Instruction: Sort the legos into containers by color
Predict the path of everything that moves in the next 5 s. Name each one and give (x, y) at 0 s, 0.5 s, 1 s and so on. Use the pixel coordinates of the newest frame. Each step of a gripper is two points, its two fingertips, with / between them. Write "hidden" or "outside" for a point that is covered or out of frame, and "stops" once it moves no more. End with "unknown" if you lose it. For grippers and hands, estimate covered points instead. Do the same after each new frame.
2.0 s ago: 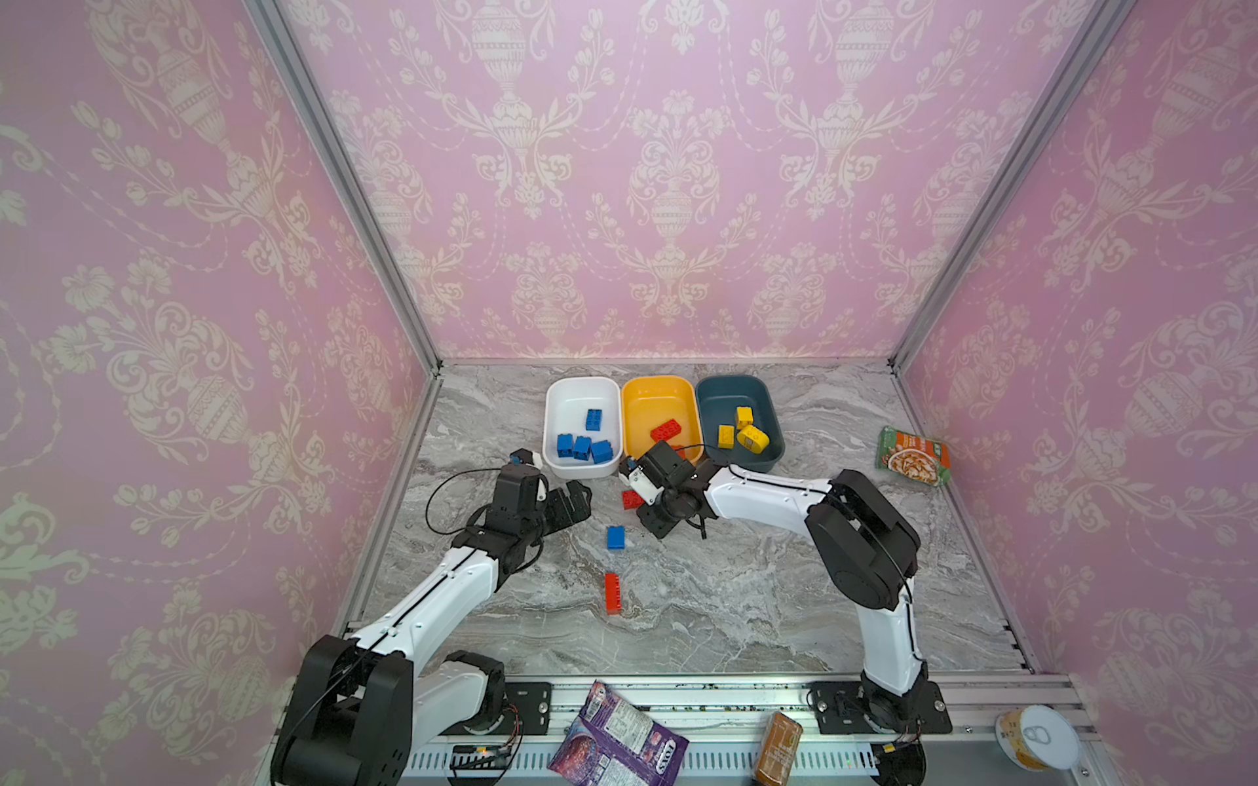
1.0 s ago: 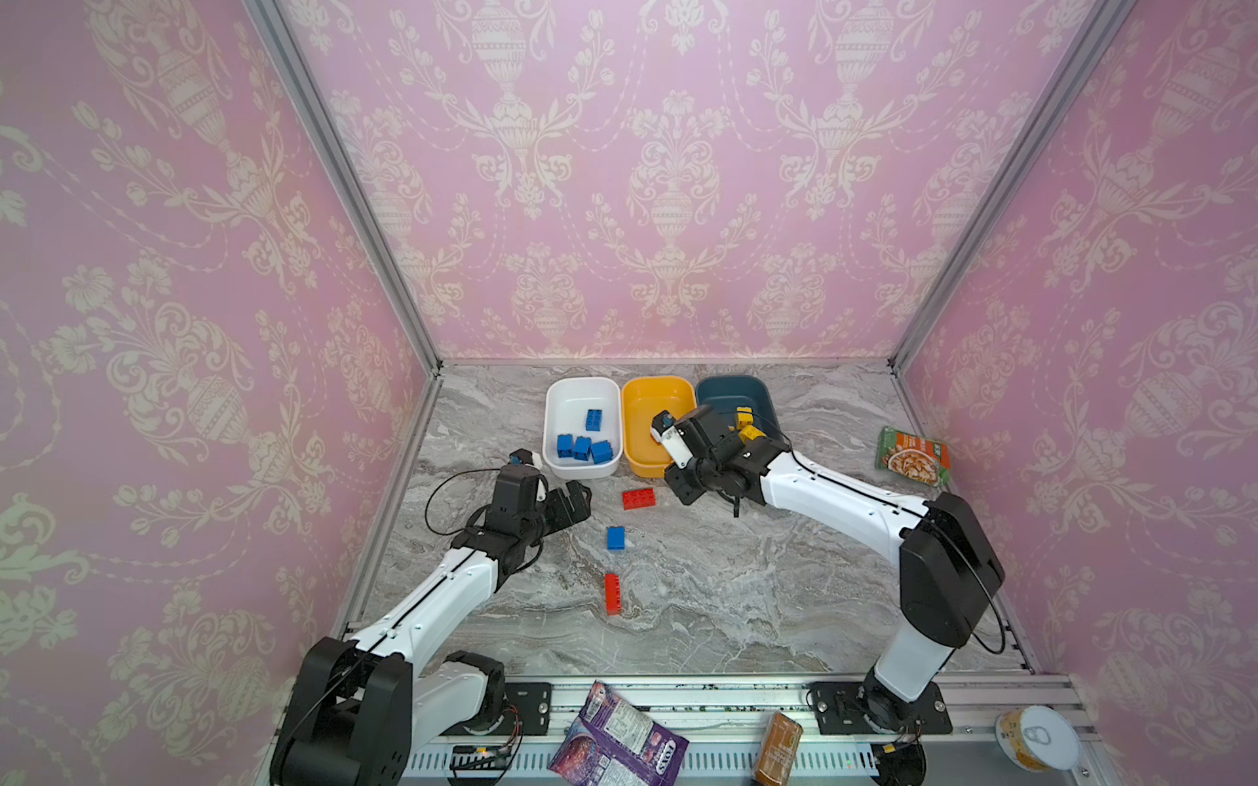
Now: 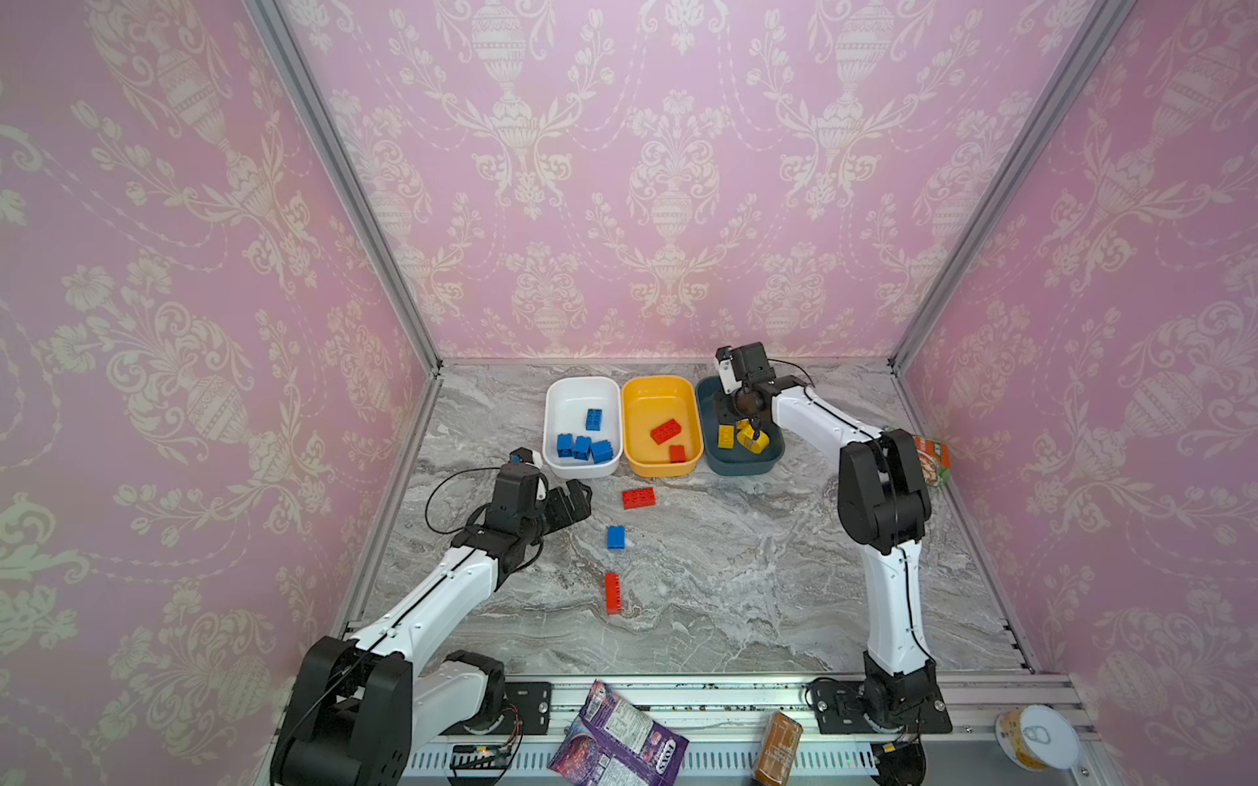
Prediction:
robot's left gripper: (549, 509)/(590, 492) (549, 510)/(590, 493) (549, 510)/(590, 493) (563, 509)/(605, 495) (590, 509)/(631, 505) (604, 526)/(636, 527) (608, 532)/(632, 534) (609, 537)/(632, 539) (611, 537)/(626, 538) (605, 512)/(621, 513) (579, 446)/(595, 446)
robot's right gripper: (718, 407)/(731, 404) (710, 403)/(730, 398) (713, 411)/(736, 405) (720, 421)/(753, 415) (733, 464)/(769, 458) (739, 474)/(777, 468) stops

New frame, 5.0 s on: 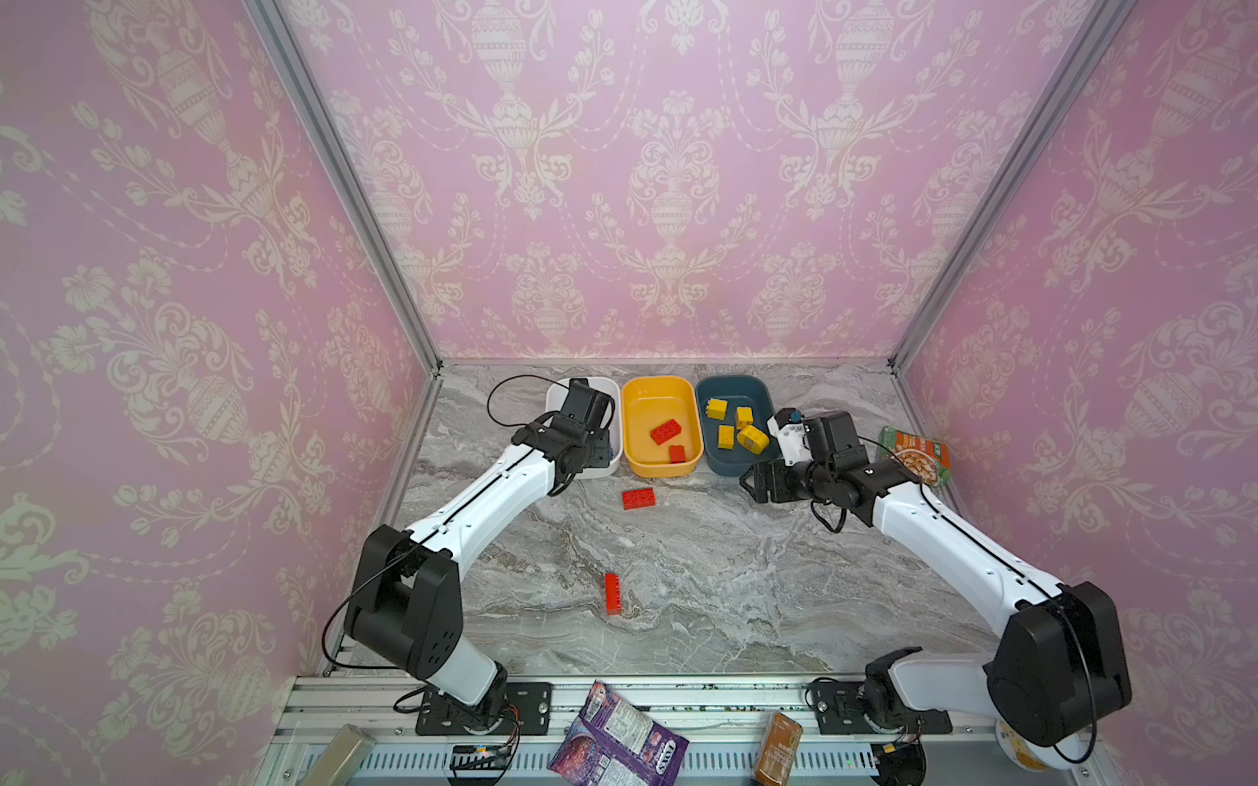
robot's left gripper: (579, 446)/(595, 446) (564, 423)/(579, 422) (559, 417)/(573, 416) (557, 417)/(577, 416) (554, 423)/(579, 420) (567, 455)/(601, 453) (573, 494)/(618, 491) (594, 553)/(637, 551) (597, 588)/(633, 584) (609, 590)/(624, 588) (610, 584)/(622, 582)

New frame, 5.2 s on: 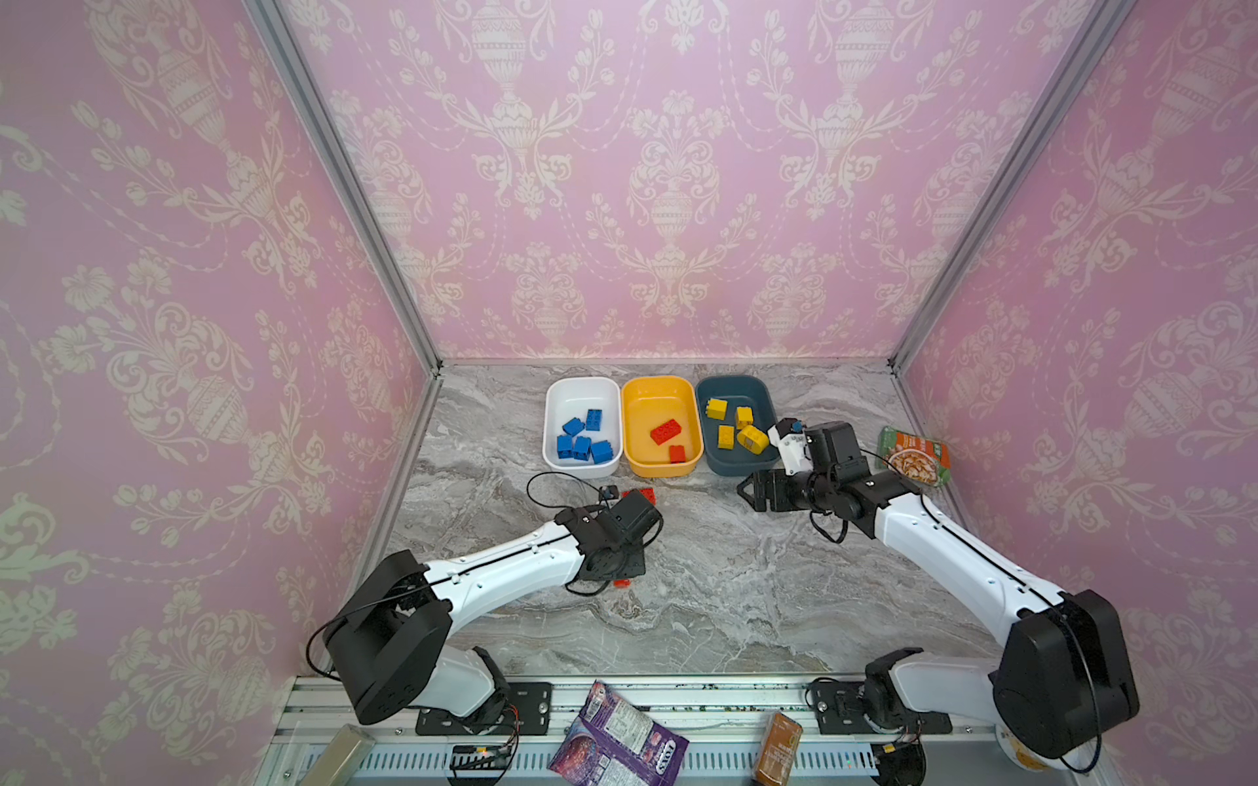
long red lego brick: (621, 568) hidden hidden (647, 424) stops
robot's left gripper: (616, 562)/(629, 561) (629, 463)/(642, 462) (641, 416)/(652, 416) (641, 404)/(652, 405) (637, 403)/(656, 404) (625, 418)/(650, 419) (616, 447)/(653, 446) (621, 471)/(665, 468) (621, 497)/(664, 493) stops

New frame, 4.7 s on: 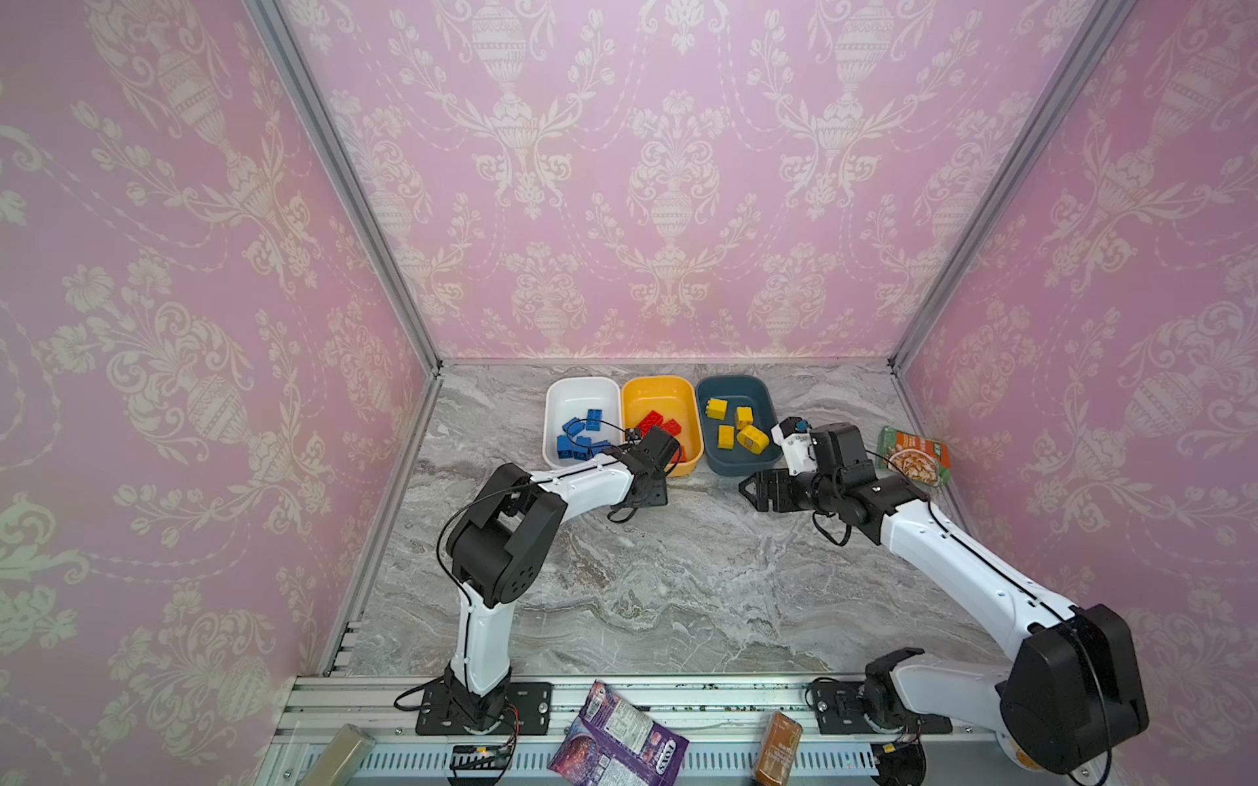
robot's left gripper: (625, 496)/(655, 493) (626, 498)/(657, 495) (631, 467)/(664, 467) (640, 423)/(672, 425) (655, 442)/(684, 444) (653, 439)/(692, 441) (634, 429)/(679, 431) (570, 443)/(618, 442) (503, 467)/(553, 460) (471, 467)/(521, 455) (464, 467)/(514, 456)
robot's right gripper: (741, 487)/(777, 485) (742, 487)/(777, 485) (742, 487)/(777, 485) (742, 487)/(778, 485) (743, 486)/(779, 484) (744, 486)/(780, 484) (745, 485)/(782, 483) (766, 469)/(806, 471) (800, 452)/(846, 460) (804, 471)/(851, 475) (797, 462)/(843, 462)

